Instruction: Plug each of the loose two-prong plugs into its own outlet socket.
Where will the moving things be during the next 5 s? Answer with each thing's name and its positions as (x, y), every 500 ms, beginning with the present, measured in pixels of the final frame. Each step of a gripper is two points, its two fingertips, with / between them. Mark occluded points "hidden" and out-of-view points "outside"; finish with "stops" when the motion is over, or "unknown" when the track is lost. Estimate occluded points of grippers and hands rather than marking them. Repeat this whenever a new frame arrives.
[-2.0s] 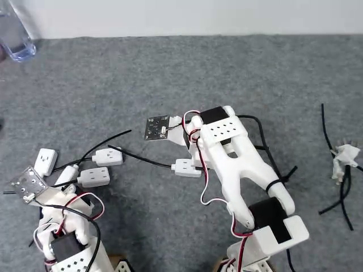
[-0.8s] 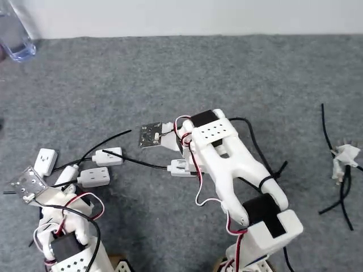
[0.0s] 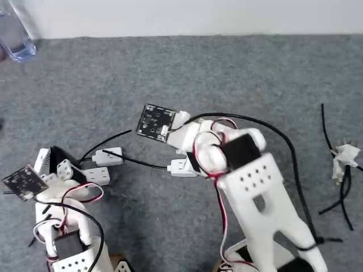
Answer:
white two-prong plug with black cord: (187, 154) hidden hidden hidden hidden hidden hidden hidden (233, 182) (239, 180) (238, 178)
left gripper: (49, 150)/(55, 146) (101, 132)/(106, 130) (117, 145)/(122, 144) (132, 157)/(138, 158) (139, 165)/(145, 167) (138, 166)/(144, 167) (138, 162)/(144, 163) (121, 157)/(126, 157) (108, 163)/(113, 162) (105, 161)/(109, 161) (104, 161)/(109, 160)
right gripper: (187, 160)/(191, 148) (175, 172)/(180, 160) (175, 176)/(178, 164) (174, 181)/(177, 168) (172, 184)/(174, 172) (171, 191)/(172, 179) (186, 183)/(188, 171) (228, 182)/(230, 170) (235, 187)/(237, 175) (240, 187)/(243, 175) (238, 184)/(243, 173)

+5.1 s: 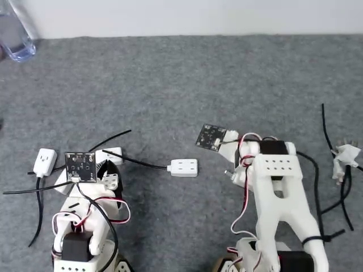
white two-prong plug with black cord: (237, 177) (238, 177) (239, 177) (239, 176) (239, 176) (238, 177) (237, 177) (237, 178) (225, 178) hidden hidden
left gripper: (104, 161)/(109, 160) (104, 161)/(109, 160) (104, 161)/(109, 160) (104, 161)/(109, 160) (104, 161)/(109, 160) (104, 161)/(109, 160) (104, 161)/(109, 160) (104, 161)/(109, 160) (114, 160)/(119, 159) (131, 144)/(136, 144) (146, 142)/(151, 142)
right gripper: (237, 184)/(242, 172) (238, 183)/(243, 172) (239, 183)/(243, 172) (239, 183)/(244, 171) (239, 185)/(242, 171) (238, 187)/(240, 171) (238, 188)/(240, 172) (237, 186)/(238, 173) (226, 185)/(226, 172) (196, 191)/(196, 178) (178, 191)/(180, 178)

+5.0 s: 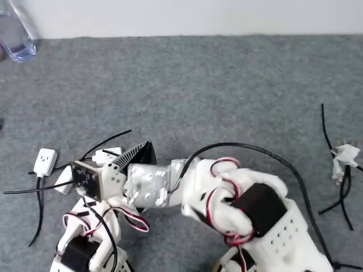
white two-prong plug with black cord: hidden hidden hidden hidden hidden hidden hidden hidden hidden (209, 149) (212, 157)
left gripper: (146, 142)/(151, 142) (157, 165)/(161, 168) (157, 165)/(162, 168) (158, 165)/(162, 168) (158, 165)/(163, 168) (157, 163)/(161, 166) (155, 163)/(160, 165) (155, 163)/(160, 165) (138, 154)/(143, 155) (124, 155)/(129, 155) (123, 158)/(128, 158)
right gripper: (178, 191)/(180, 178) (181, 180)/(183, 167) (179, 179)/(181, 167) (176, 179)/(179, 167) (177, 180)/(179, 167) (175, 181)/(178, 168) (175, 181)/(178, 168) (175, 181)/(178, 168) (182, 163)/(186, 151) (205, 156)/(210, 145) (213, 164)/(218, 152)

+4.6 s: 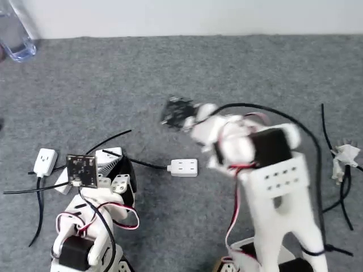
white two-prong plug with black cord: (209, 149) (212, 159) (214, 167) (212, 171) (210, 170) (208, 169) (206, 169) (207, 168) (207, 167) hidden hidden
left gripper: (122, 156)/(127, 156) (124, 159)/(128, 159) (125, 161)/(129, 161) (125, 160)/(129, 160) (125, 160)/(129, 160) (125, 160)/(129, 160) (125, 160)/(129, 160) (125, 159)/(129, 159) (127, 154)/(132, 154) (135, 151)/(140, 152) (143, 159)/(148, 160)
right gripper: (210, 156)/(215, 144) (214, 166)/(218, 154) (216, 174)/(220, 162) (215, 177)/(218, 165) (212, 177)/(215, 165) (209, 176)/(212, 164) (206, 176)/(209, 164) (206, 174)/(210, 162) (198, 175)/(202, 164) (182, 181)/(185, 169) (175, 187)/(178, 174)

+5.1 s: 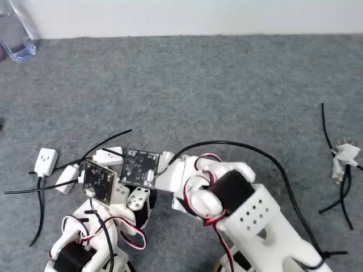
left gripper: (145, 160)/(150, 162) (144, 164)/(149, 167) (138, 156)/(143, 159) (148, 163)/(152, 166) (158, 170)/(162, 174) (172, 179)/(175, 183) (174, 181)/(178, 185) (174, 181)/(178, 185) (173, 180)/(176, 184) (180, 182)/(183, 186) (166, 175)/(169, 178)
right gripper: (174, 188)/(177, 175) (175, 189)/(177, 176) (182, 183)/(185, 171) (181, 180)/(184, 167) (181, 178)/(184, 166) (184, 185)/(186, 172) (185, 185)/(187, 173) (186, 185)/(188, 172) (185, 182)/(187, 169) (179, 184)/(181, 172) (192, 174)/(194, 162)

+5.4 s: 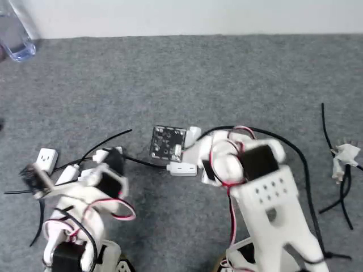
left gripper: (111, 149)/(116, 148) (92, 171)/(97, 169) (90, 179)/(96, 177) (93, 184)/(99, 182) stops
right gripper: (200, 163)/(202, 150) (200, 166)/(196, 154) (199, 166)/(194, 155) (199, 165)/(193, 154) (199, 165)/(193, 154) (198, 165)/(192, 154) (194, 166)/(189, 155) (189, 168)/(185, 156) (185, 169)/(180, 158) (182, 171)/(179, 159) (181, 173)/(180, 159)

